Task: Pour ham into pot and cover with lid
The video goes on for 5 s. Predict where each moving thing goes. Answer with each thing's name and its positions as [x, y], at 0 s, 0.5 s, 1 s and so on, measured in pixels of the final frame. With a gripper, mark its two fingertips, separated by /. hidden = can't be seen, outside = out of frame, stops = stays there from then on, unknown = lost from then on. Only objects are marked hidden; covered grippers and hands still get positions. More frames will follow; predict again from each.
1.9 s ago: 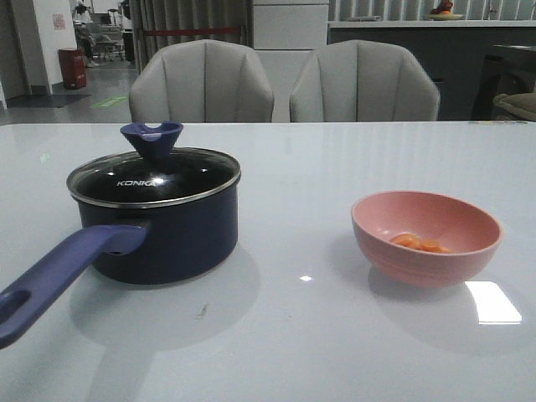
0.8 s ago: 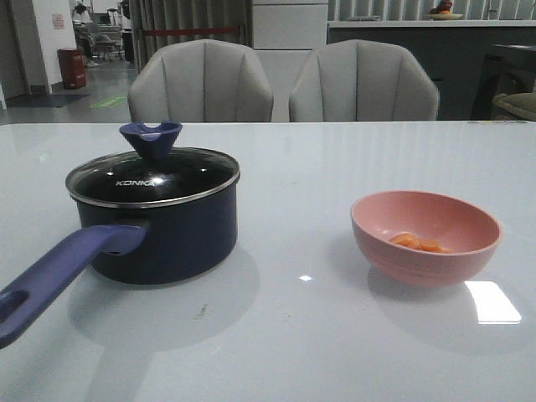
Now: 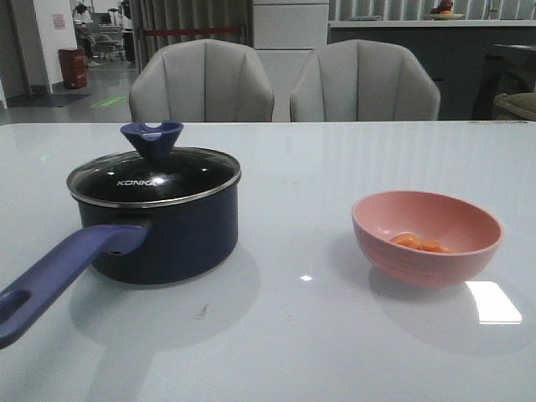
glass lid with blue knob: [154, 172] [154, 172] [154, 172] [154, 172] [154, 172] [154, 172] [154, 172] [154, 172] [154, 172] [154, 172] [156, 149]
left gripper: outside outside outside [80, 85]/[162, 81] [93, 106]/[174, 103] [110, 133]/[190, 130] [116, 145]/[197, 140] [118, 146]/[193, 141] [119, 146]/[192, 141] [119, 146]/[192, 141] [122, 123]/[194, 118]

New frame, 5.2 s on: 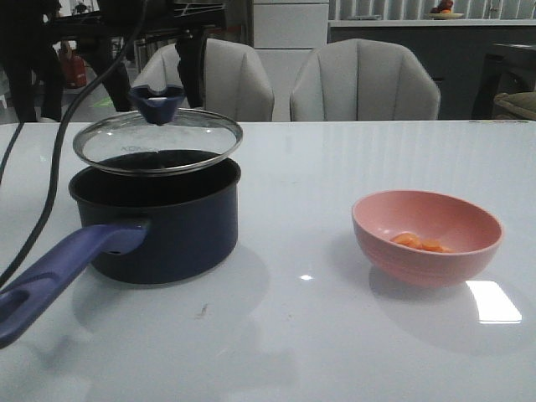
glass lid with blue knob: [157, 137] [63, 148] [7, 180] [15, 243] [16, 248] stops

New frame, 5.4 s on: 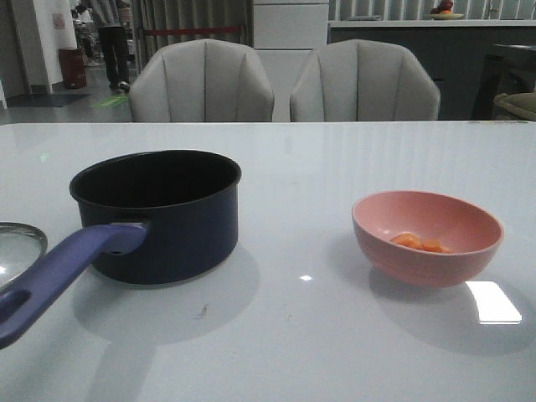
pink bowl: [427, 238] [427, 238] [410, 217] [388, 190] [344, 159] [209, 112] [156, 87] [132, 59] [132, 50] [136, 47] [166, 50]
orange ham slices: [420, 246] [420, 246] [403, 226] [381, 201] [338, 172] [208, 133] [154, 119] [134, 94] [152, 138] [178, 198] hidden
right gripper: outside [492, 181]/[534, 183] [467, 177]/[505, 177] [436, 172]/[467, 170] [384, 157]/[410, 154] [254, 105]/[275, 101] [172, 68]/[205, 80] [150, 57]/[176, 56] [154, 64]/[174, 68] [162, 74]/[177, 90] [178, 55]/[201, 60]

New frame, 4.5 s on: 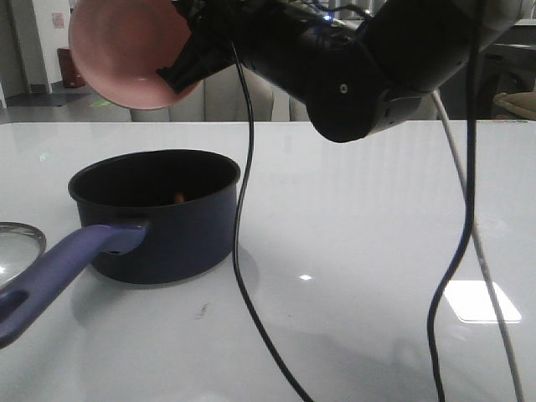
pink bowl: [137, 47] [167, 51] [204, 62] [360, 124] [451, 177] [447, 214] [446, 230] stops
right gripper: [162, 75]/[178, 90] [179, 55]/[202, 60] [252, 54]/[276, 50] [404, 120]/[431, 117] [493, 159]/[526, 157] [487, 157]/[529, 155] outside outside outside outside outside

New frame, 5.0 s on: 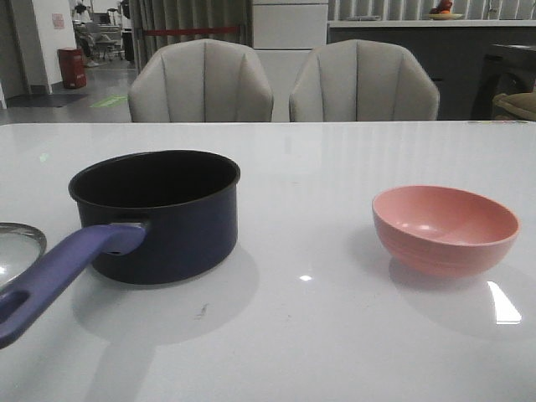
glass lid with blue knob: [17, 250] [17, 250] [17, 250] [17, 250] [17, 250] [17, 250] [17, 250] [19, 249] [20, 244] [17, 216] [34, 134]

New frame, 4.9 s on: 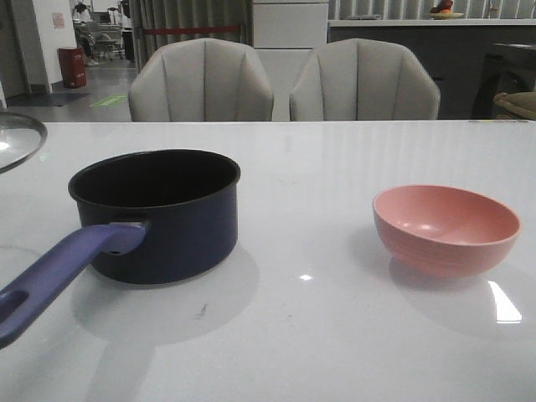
glass lid with blue knob: [18, 140] [93, 113] [139, 139] [153, 154] [155, 156] [149, 156] [147, 157] [153, 170] stops
left gripper: outside [55, 88]/[125, 78] [104, 117]/[171, 110] [120, 133]/[186, 126] [122, 136]/[188, 128] [116, 135]/[182, 128] [113, 136]/[179, 129] [115, 140]/[185, 133] outside outside outside

